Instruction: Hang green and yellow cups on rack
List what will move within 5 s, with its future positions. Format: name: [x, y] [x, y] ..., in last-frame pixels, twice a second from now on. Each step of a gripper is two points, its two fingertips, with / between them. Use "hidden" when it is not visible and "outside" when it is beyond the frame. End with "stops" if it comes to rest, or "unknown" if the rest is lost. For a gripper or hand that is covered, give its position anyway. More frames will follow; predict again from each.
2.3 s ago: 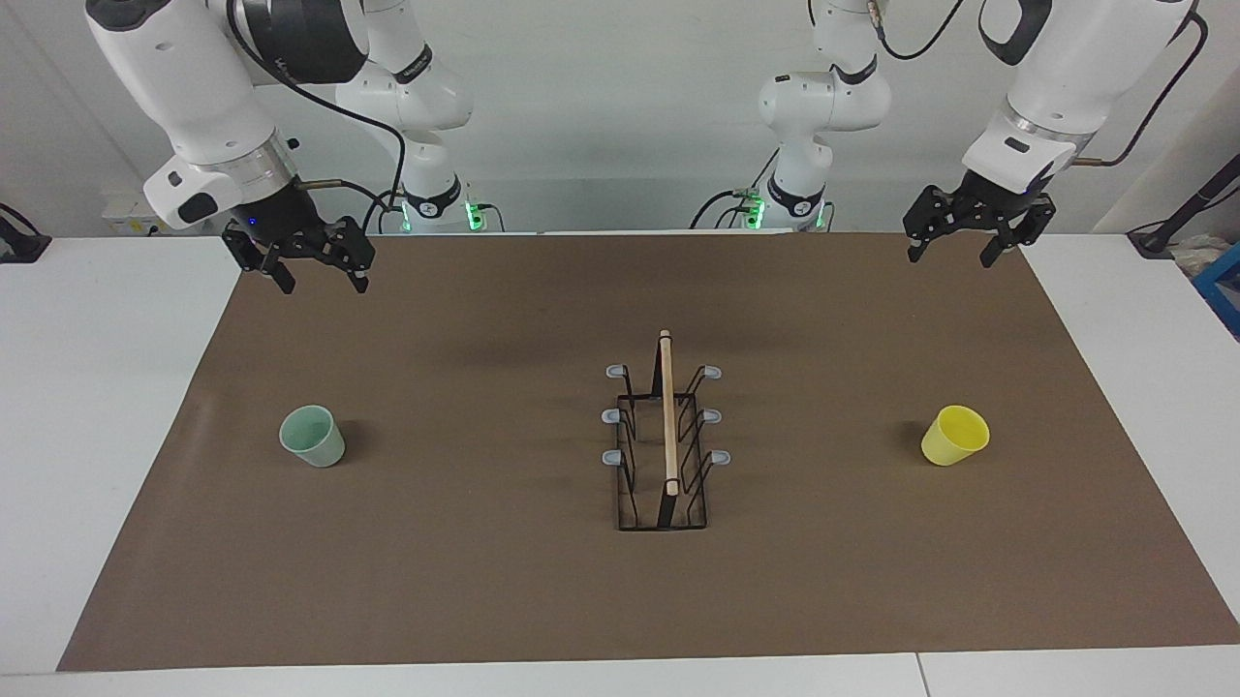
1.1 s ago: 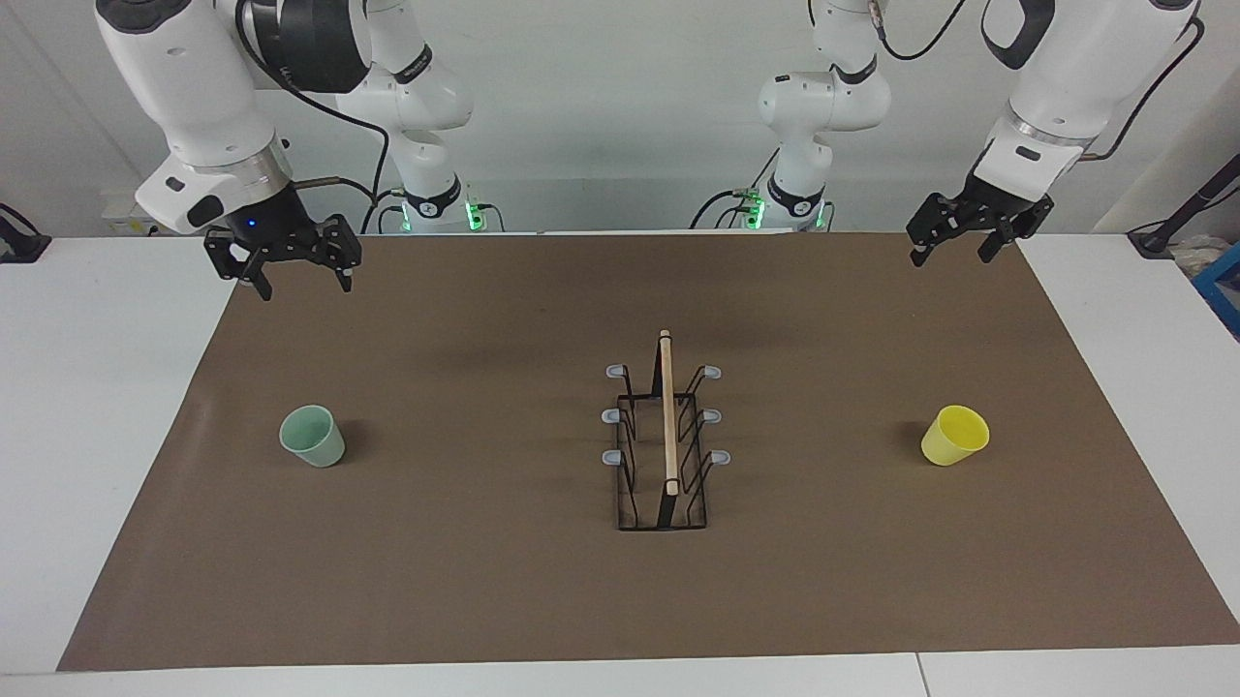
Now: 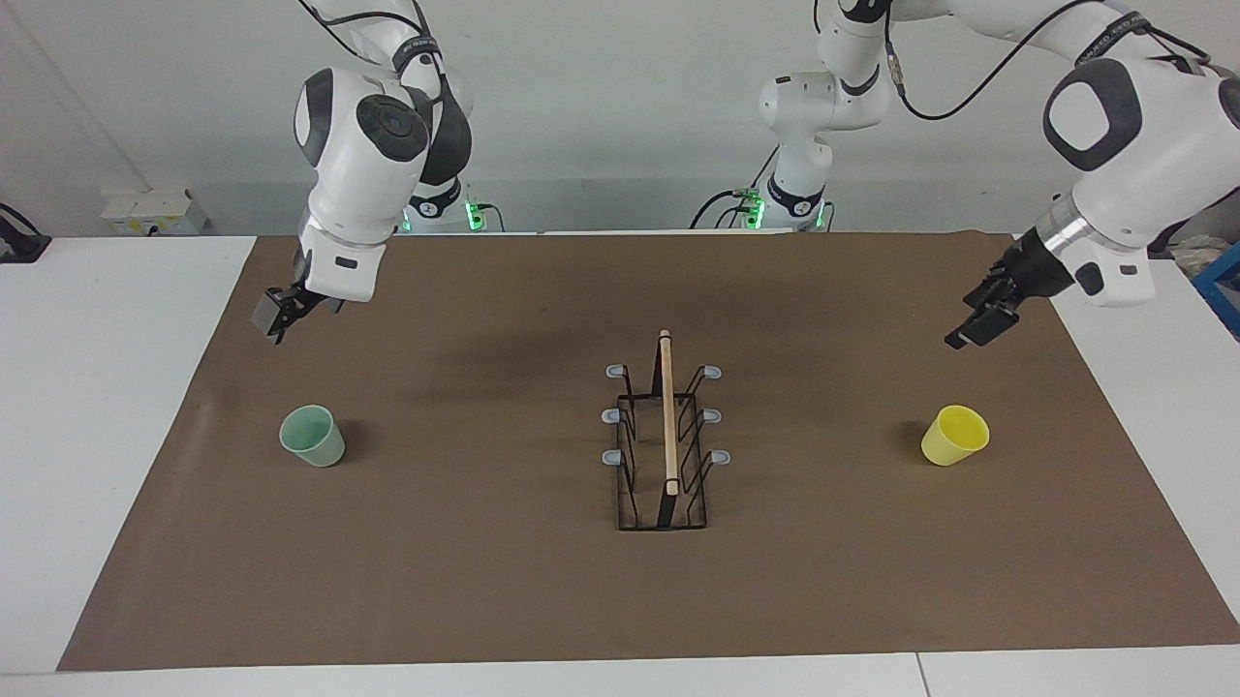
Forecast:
green cup: [312, 436] [312, 436] [312, 436] [312, 436] [312, 436] [312, 436] [302, 432] [297, 429] [298, 425] [307, 409] [346, 395]
yellow cup: [953, 436] [953, 436] [953, 436] [953, 436] [953, 436] [953, 436] [952, 437] [964, 442] [967, 427] [897, 391] [832, 388]
robot's left gripper: [954, 341]/[971, 303] [978, 420]/[964, 369] [1009, 456]/[981, 405] [1017, 469]/[988, 420] [1016, 463]/[987, 413] [980, 458]/[948, 411] [963, 467]/[926, 423] [959, 471]/[929, 438] [983, 467]/[955, 434] [903, 428]/[900, 397] [823, 419]/[837, 388]
robot's right gripper: [272, 336]/[327, 309] [280, 368]/[301, 322] [320, 424]/[320, 375] [363, 440]/[365, 395] [355, 448]/[353, 406] [333, 458]/[326, 417] [311, 463]/[301, 425] [302, 462]/[295, 435] [304, 462]/[297, 436] [311, 446]/[317, 421] [347, 429]/[366, 405]

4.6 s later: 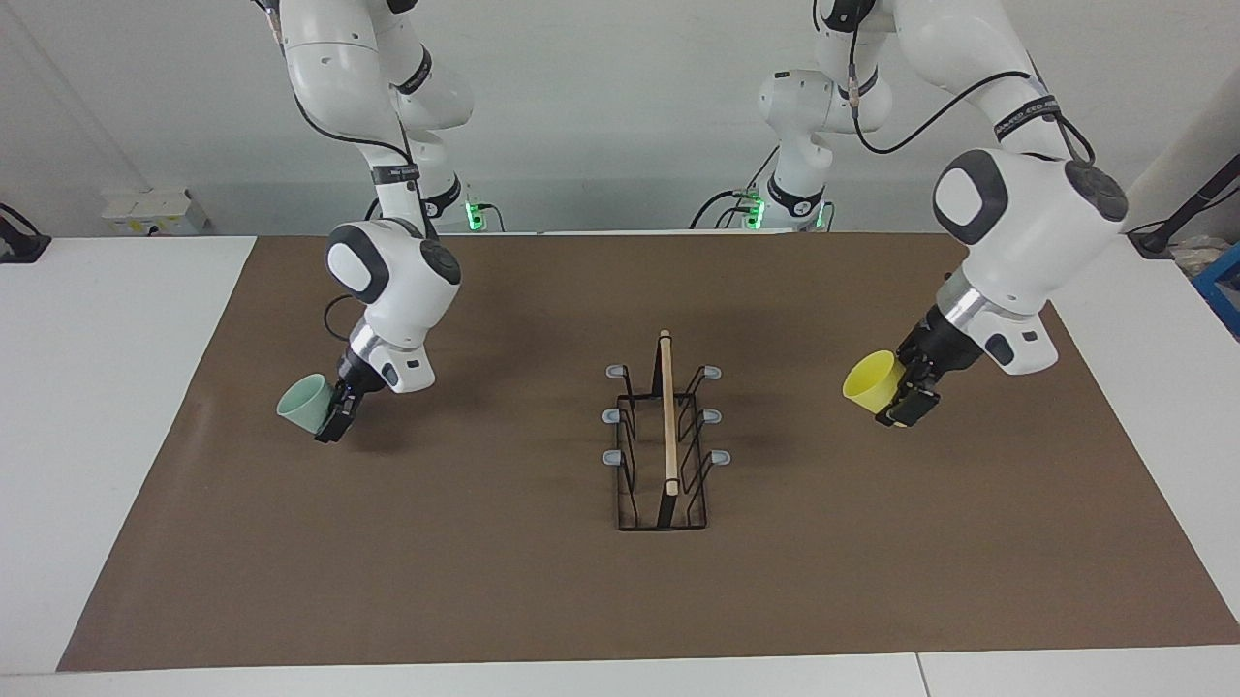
green cup: [310, 405] [358, 392] [445, 364] [455, 351] [417, 325] [410, 307] [453, 315] [504, 316] [566, 333] [607, 350] [619, 364]
yellow cup: [876, 381] [820, 388] [773, 365] [755, 359] [750, 364] [734, 366] [705, 384] stops
robot's left gripper: [885, 422]/[888, 391] [813, 421]/[827, 390] [761, 393]/[784, 367] [743, 386]/[768, 362] [745, 390]/[770, 367] [725, 395]/[752, 371] [704, 389]/[741, 358] [712, 383]/[752, 351] [779, 389]/[826, 357] [862, 385]/[914, 358] [934, 373]/[991, 355]
robot's right gripper: [317, 442]/[326, 416] [366, 426]/[387, 402] [443, 396]/[472, 371] [460, 384]/[488, 353] [427, 358]/[451, 322] [422, 332]/[447, 293] [454, 333]/[481, 296] [543, 335]/[570, 298] [578, 351]/[605, 317] [622, 370]/[644, 336] [624, 379]/[646, 346]

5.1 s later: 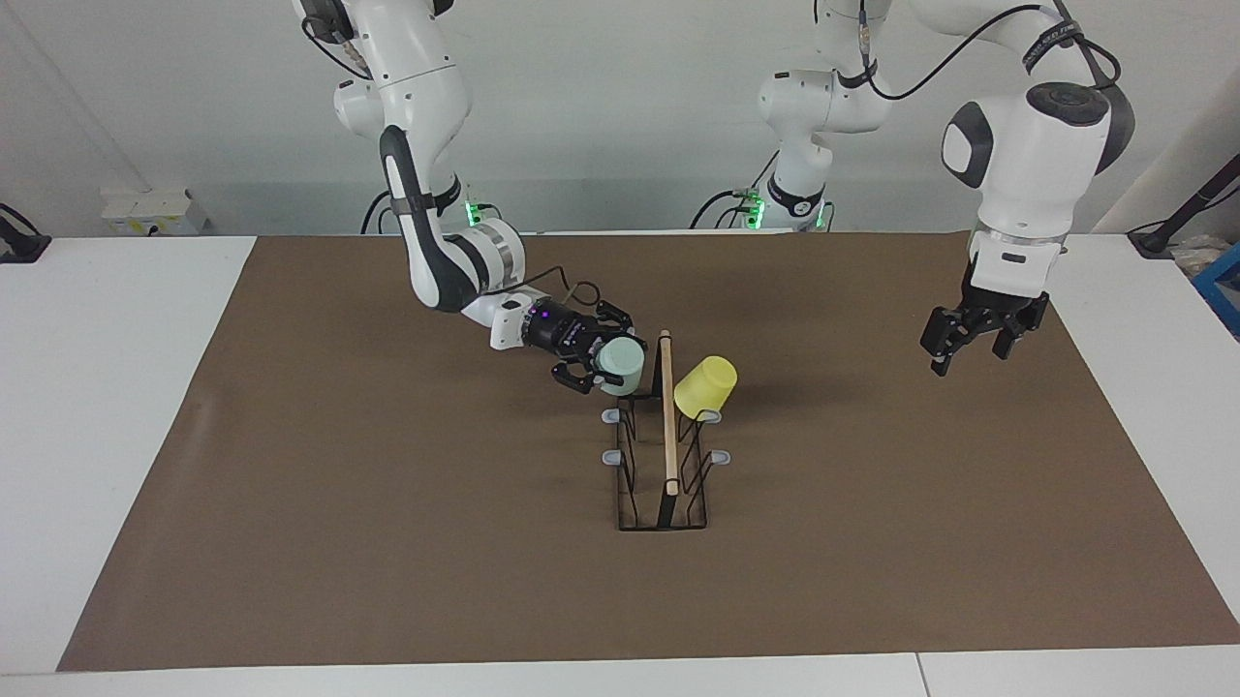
robot's left gripper: [944, 369]/[1001, 353] [994, 308]/[1057, 299] [988, 276]/[1056, 271] [970, 272]/[1037, 271] [941, 265]/[1007, 268] [932, 259]/[997, 262] stops
robot's right gripper: [625, 381]/[646, 349] [620, 387]/[645, 349] [608, 396]/[640, 350] [591, 387]/[629, 343] [561, 379]/[599, 336] [479, 380]/[516, 334] [384, 362]/[419, 310] [340, 296]/[386, 242] [323, 267]/[383, 233] [372, 239]/[434, 230] [362, 235]/[420, 242]

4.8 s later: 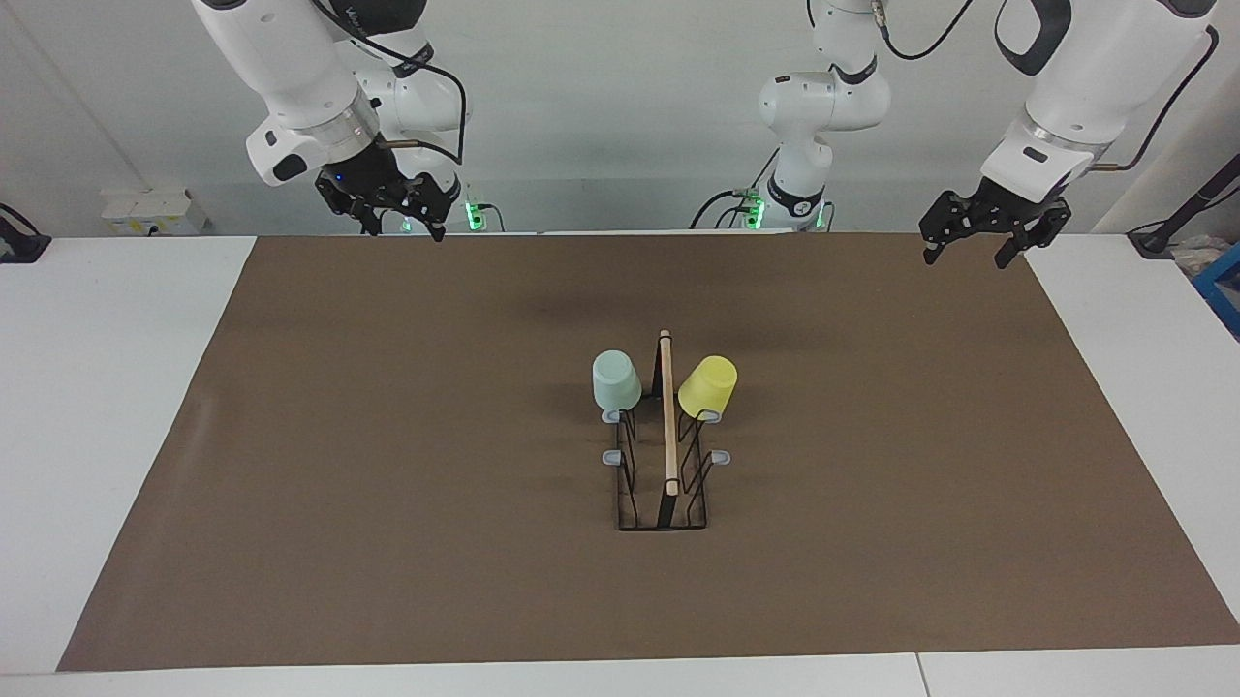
robot's right gripper: [376, 231]/[435, 238] [352, 244]/[411, 252] [316, 280]/[377, 284] [313, 287]/[377, 289] [329, 285]/[393, 289] [324, 284]/[388, 288] [323, 285]/[387, 289] [321, 285]/[385, 290] [300, 276]/[364, 282] [283, 262]/[351, 265] [274, 267]/[346, 265]

